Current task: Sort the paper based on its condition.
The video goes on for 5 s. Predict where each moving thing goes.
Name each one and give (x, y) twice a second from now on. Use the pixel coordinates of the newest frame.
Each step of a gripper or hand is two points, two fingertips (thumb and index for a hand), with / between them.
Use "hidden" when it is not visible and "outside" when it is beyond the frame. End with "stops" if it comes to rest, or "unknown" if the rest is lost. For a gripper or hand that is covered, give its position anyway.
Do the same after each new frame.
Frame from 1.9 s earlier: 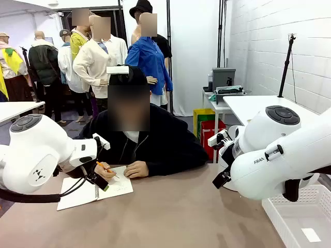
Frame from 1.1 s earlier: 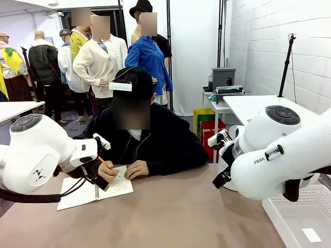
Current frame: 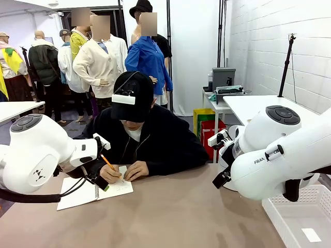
hand on the left: (117, 170)/(121, 175) (117, 170)/(121, 175) (117, 170)/(121, 175) (116, 170)/(120, 175) (115, 170)/(119, 176) (115, 170)/(118, 176) (114, 170)/(118, 176) (113, 171)/(117, 176) stops
robot's left gripper: (109, 190)/(93, 179) (109, 190)/(93, 179) (106, 181)/(89, 173) (92, 157)/(76, 149) (81, 153)/(65, 144) (81, 154)/(66, 144) (78, 150)/(65, 139) (60, 135)/(47, 123) (50, 124)/(37, 113) (41, 118)/(27, 106) (42, 118)/(27, 106)
robot's right gripper: (234, 175)/(216, 187) (234, 175)/(217, 187) (230, 156)/(212, 169) (226, 143)/(209, 161) (223, 136)/(203, 156) (224, 136)/(205, 157) (223, 130)/(202, 145) (218, 115)/(197, 124) (223, 91)/(203, 101) (232, 86)/(211, 95) (234, 86)/(212, 95)

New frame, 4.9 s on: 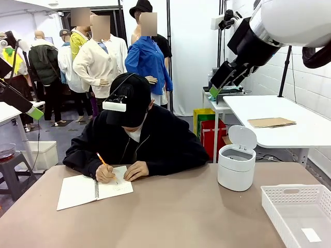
orange pencil: (107, 168) (105, 168) (104, 168) (104, 168) (102, 169) (99, 171) (89, 179) (79, 188) (84, 190) (80, 191) (84, 189)
hand on the left: (111, 170)/(115, 176) (109, 171)/(113, 177) (109, 171)/(112, 177) (108, 171)/(111, 177) (107, 172)/(110, 177) (103, 173)/(106, 179) (91, 179)/(93, 188) (80, 185)/(79, 196) (88, 183)/(78, 196) (92, 183)/(78, 196) (94, 185)/(84, 198)
hand on the right: (127, 168)/(124, 178) (127, 168)/(124, 178) (127, 168)/(124, 178) (127, 168)/(124, 178) (127, 168)/(124, 178) (127, 169)/(123, 178) (126, 170)/(122, 180) (126, 171)/(122, 181) (108, 184)/(111, 198) (113, 182)/(111, 191) (117, 183)/(117, 189)

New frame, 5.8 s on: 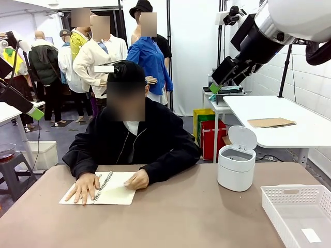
white sheet of notebook paper: (118, 187) (121, 179) (123, 171) (132, 172) (131, 174) (128, 176) (119, 163) (122, 151) (166, 131) (191, 120) (200, 118)
hand on the left: (98, 188)/(93, 199) (98, 188)/(93, 199) (99, 188)/(94, 199) (95, 181)/(87, 196) (92, 176)/(85, 192) (89, 172)/(85, 187) (101, 157)/(112, 168) (99, 153)/(117, 161) (105, 158)/(116, 166) (107, 160)/(115, 168) (107, 160)/(115, 167)
hand on the right: (124, 184)/(127, 188) (126, 179)/(130, 181) (129, 173)/(132, 175) (138, 173)/(139, 177) (139, 172)/(140, 178) (137, 171)/(141, 177) (133, 163)/(128, 172) (139, 154)/(131, 161) (168, 138)/(160, 143) (184, 129)/(176, 134) (190, 128)/(181, 133)
robot's right gripper: (235, 84)/(213, 90) (235, 84)/(213, 90) (235, 84)/(213, 90) (235, 84)/(213, 90) (235, 84)/(213, 90) (235, 84)/(213, 90) (235, 84)/(213, 90) (235, 84)/(213, 90) (235, 84)/(213, 90) (237, 90)/(214, 91) (241, 100)/(216, 93)

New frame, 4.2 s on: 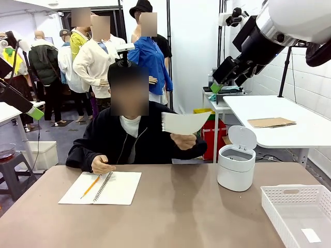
white sheet of notebook paper: (184, 123) (196, 118) (201, 118) (203, 120) (205, 122) (203, 122) (203, 123) (205, 124) (201, 123) (194, 121) (194, 121)
hand on the right: (180, 131)/(171, 136) (187, 128)/(179, 133) (190, 128)/(182, 134) (192, 129)/(184, 135) (194, 130)/(187, 136) (193, 130)/(185, 136) (193, 131)/(184, 136) (193, 131)/(185, 137) (191, 131)/(182, 136) (187, 129)/(179, 136) (187, 130)/(179, 136)
robot's right gripper: (236, 86)/(214, 91) (238, 93)/(213, 91) (244, 106)/(218, 95) (241, 111)/(220, 92) (232, 125)/(214, 105) (226, 124)/(208, 103) (227, 123)/(208, 103) (230, 121)/(215, 98) (222, 129)/(208, 105) (218, 132)/(204, 107) (219, 131)/(205, 107)

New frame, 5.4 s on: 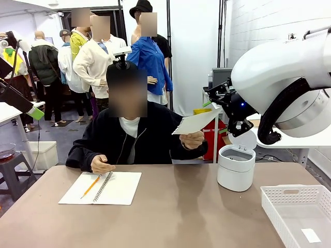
white sheet of notebook paper: (196, 122) (197, 122) (198, 124) (198, 125) (198, 125) (201, 126) (225, 126) (250, 127) (278, 137) (312, 161) (318, 169)
open spiral notebook: (103, 188) (103, 188) (103, 188) (103, 188) (103, 188) (103, 188) (103, 188) (103, 188) (101, 187) (97, 186) (95, 184)
orange pencil: (92, 187) (92, 187) (92, 187) (92, 187) (92, 187) (92, 187) (92, 187) (92, 187) (91, 178) (90, 158) (98, 161)
hand on the left: (107, 160)/(115, 167) (107, 160)/(115, 167) (107, 160)/(115, 167) (107, 160)/(115, 167) (107, 160)/(115, 167) (106, 161)/(114, 168) (103, 165)/(106, 171) (100, 169)/(99, 173) (96, 167)/(95, 169) (88, 153)/(99, 155) (98, 159)/(107, 163)
hand on the right: (188, 130)/(180, 136) (189, 130)/(180, 136) (189, 131)/(181, 137) (189, 131)/(181, 137) (189, 132)/(180, 138) (185, 135)/(177, 141) (171, 147)/(165, 153) (156, 158)/(152, 164) (143, 166)/(139, 173) (133, 167)/(126, 178) (130, 169)/(123, 180)
robot's right gripper: (219, 131)/(205, 107) (218, 131)/(205, 108) (215, 128)/(206, 112) (212, 123)/(208, 117) (210, 120)/(209, 120) (209, 119)/(209, 119) (221, 120)/(221, 120) (253, 113)/(253, 113) (308, 120)/(308, 120) outside outside

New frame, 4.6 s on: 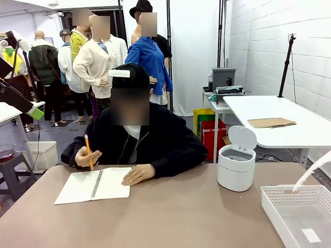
white sheet of notebook paper: (319, 166) (318, 170) (318, 173) (303, 178) (295, 177) (292, 183) (292, 190) (298, 198) (304, 209) (308, 215) (310, 218)
orange pencil: (89, 154) (100, 163) (109, 168) (109, 169) (109, 169) (108, 169) (106, 169) (104, 169) stops
hand on the left: (86, 150)/(99, 152) (101, 161)/(108, 166) (112, 167)/(116, 175) (113, 170)/(116, 176) (113, 171)/(116, 176) (112, 171)/(115, 177) (110, 171)/(113, 176) (107, 170)/(111, 176) stops
hand on the right: (131, 167)/(123, 179) (129, 169)/(123, 180) (127, 170)/(123, 180) (127, 170)/(123, 180) (127, 170)/(123, 180) (127, 170)/(123, 180) (127, 170)/(123, 180) (127, 170)/(123, 180) (127, 170)/(123, 180) (144, 173)/(140, 181) (165, 177)/(162, 183)
robot's right gripper: outside outside outside (323, 163)/(323, 163) (320, 167)/(319, 167) (316, 174)/(316, 174) (329, 192)/(328, 192) outside outside/(330, 206) outside outside/(326, 199)

